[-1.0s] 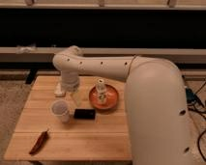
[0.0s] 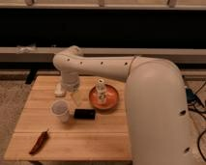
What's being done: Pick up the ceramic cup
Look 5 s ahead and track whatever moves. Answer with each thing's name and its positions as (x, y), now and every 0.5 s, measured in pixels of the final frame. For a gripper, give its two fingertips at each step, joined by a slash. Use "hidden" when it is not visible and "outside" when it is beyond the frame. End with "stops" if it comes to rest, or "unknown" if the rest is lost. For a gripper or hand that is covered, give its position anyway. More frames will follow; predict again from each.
white cup: (61, 111) (61, 111) (61, 111) (61, 111) (61, 111) (61, 111) (61, 111) (61, 111) (62, 112) (66, 114) (69, 109)
robot's right gripper: (78, 106)/(62, 92) (78, 106)/(62, 92) (78, 106)/(62, 93) (78, 106)/(62, 93) (76, 108)/(60, 94) (74, 116)/(56, 102) (71, 122)/(54, 109) (73, 125)/(57, 112) (71, 124)/(62, 117) (69, 119)/(68, 118) (73, 112)/(72, 111)

